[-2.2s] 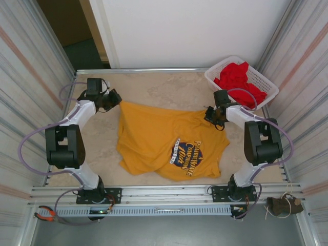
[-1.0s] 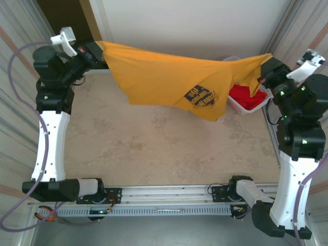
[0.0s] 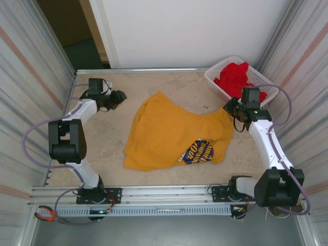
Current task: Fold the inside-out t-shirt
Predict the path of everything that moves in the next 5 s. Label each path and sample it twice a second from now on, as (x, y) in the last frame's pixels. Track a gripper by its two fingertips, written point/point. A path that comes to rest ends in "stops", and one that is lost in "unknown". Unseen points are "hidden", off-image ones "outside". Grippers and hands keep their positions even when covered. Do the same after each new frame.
orange t-shirt: (175, 134) (175, 134) (175, 134) (175, 134) (175, 134) (177, 124) (185, 96) (181, 76) (150, 101) (115, 122) (122, 111)
robot's left gripper: (123, 101)/(127, 98) (143, 92)/(150, 92) (146, 96)/(153, 97) (148, 100)/(154, 101) (149, 102)/(154, 102) (150, 95)/(151, 95) (118, 41)/(119, 41) (87, 29)/(87, 29) (84, 33)/(84, 33) (85, 50)/(85, 50) (150, 69)/(150, 69)
robot's right gripper: (228, 106)/(228, 106) (227, 103)/(228, 103) (225, 105)/(225, 105) (225, 104)/(225, 104) (225, 104)/(226, 104) (232, 100)/(232, 100) (258, 75)/(258, 75) (306, 56)/(306, 56) (273, 49)/(273, 50) (269, 61)/(269, 61) (238, 92)/(238, 92)

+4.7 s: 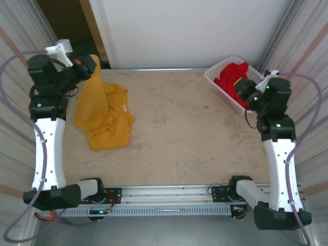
orange t-shirt: (102, 110) (135, 112) (181, 120) (175, 131) (174, 133) (178, 119) (184, 103) (184, 102) (184, 104) (183, 106) (178, 95)
robot's left gripper: (96, 58)/(96, 58) (191, 68)/(191, 68) (134, 86)/(134, 86) (119, 112)/(119, 111) (119, 109)/(119, 109) (115, 84)/(115, 84) (111, 96)/(111, 96) (114, 120)/(114, 120) (114, 120)/(114, 120) (114, 120)/(114, 120) (102, 80)/(102, 80)
robot's right gripper: (239, 81)/(239, 81) (254, 88)/(254, 88) (241, 89)/(243, 91) (210, 105)/(221, 110) (213, 115)/(224, 119) (218, 92)/(218, 92) (219, 106)/(224, 108) (214, 122)/(224, 126) (202, 119)/(212, 121) (205, 119)/(206, 119) (228, 73)/(228, 73)

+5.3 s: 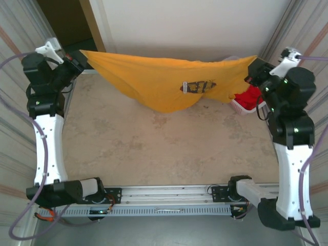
orange t-shirt: (172, 78) (166, 101) (159, 62) (159, 59) (163, 101) (162, 121) (163, 122) stops
robot's left gripper: (85, 53)/(86, 53) (84, 38)/(84, 38) (89, 24)/(89, 24) (84, 42)/(84, 41) (105, 130)/(105, 130) (102, 140)/(102, 140) stops
robot's right gripper: (256, 59)/(256, 59) (243, 49)/(244, 49) (214, 27)/(214, 27) (218, 59)/(218, 59) (213, 143)/(213, 143) (219, 153)/(219, 153) (214, 134)/(225, 139) (197, 118)/(207, 120) (214, 115)/(223, 119) (204, 130)/(215, 134) (198, 147)/(207, 149)

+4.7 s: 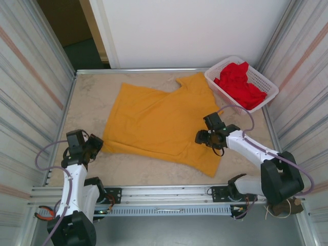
orange t-shirt: (165, 124) (165, 120) (166, 117) (166, 115) (166, 115) (166, 115) (166, 114) (166, 114) (166, 114) (165, 116) (163, 122)
robot's left gripper: (101, 141)/(101, 141) (101, 141)/(101, 141) (99, 132)/(99, 132) (102, 119)/(105, 115) (110, 123)/(114, 118) (117, 133)/(121, 127) (115, 132)/(119, 126) (112, 128)/(117, 122) (110, 138)/(116, 131) (111, 136)/(111, 136) (105, 147)/(105, 146)
robot's right gripper: (199, 140)/(211, 143) (202, 148)/(203, 149) (210, 125)/(210, 125) (207, 115)/(216, 118) (198, 142)/(210, 145) (202, 154)/(205, 154) (217, 143)/(218, 143) (216, 140)/(228, 145) (209, 151)/(218, 156) (218, 151)/(218, 151) (221, 155)/(221, 155)

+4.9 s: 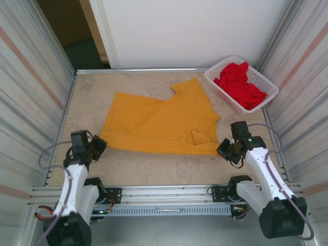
orange t-shirt: (163, 121) (162, 127) (162, 127) (162, 127) (162, 127) (162, 127) (162, 127) (162, 126) (162, 126) (161, 126) (160, 129)
robot's left gripper: (105, 143)/(105, 143) (97, 148)/(103, 139) (99, 107)/(107, 100) (107, 95)/(116, 90) (108, 95)/(116, 91) (111, 97)/(120, 93) (118, 95)/(118, 94) (112, 92)/(120, 89) (114, 97)/(118, 96) (115, 95)/(115, 95) (106, 103)/(107, 103)
robot's right gripper: (220, 154)/(220, 154) (219, 148)/(227, 154) (202, 92)/(213, 97) (189, 79)/(199, 81) (187, 83)/(198, 84) (190, 82)/(192, 83) (192, 81)/(192, 81) (192, 69)/(192, 69) (191, 69)/(191, 69) (193, 75)/(193, 75) (197, 92)/(197, 92)

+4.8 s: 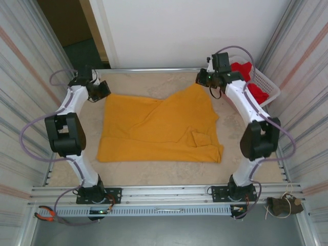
orange t-shirt: (160, 127) (160, 132) (160, 137) (159, 139) (159, 139) (159, 139) (159, 139) (159, 139) (161, 136) stops
robot's left gripper: (109, 93)/(109, 93) (104, 112)/(104, 111) (105, 128)/(105, 127) (97, 121)/(103, 114) (110, 126)/(116, 120) (111, 126)/(117, 119) (111, 126)/(117, 119) (111, 126)/(117, 119) (110, 126)/(116, 119) (110, 125)/(116, 118) (110, 122)/(116, 115)
robot's right gripper: (198, 79)/(198, 79) (201, 109)/(201, 109) (205, 135)/(206, 135) (196, 127)/(206, 129) (186, 124)/(195, 125) (190, 123)/(190, 123) (180, 146)/(190, 144) (198, 118)/(209, 121) (206, 112)/(207, 112) (206, 111)/(214, 114) (204, 131)/(204, 132)

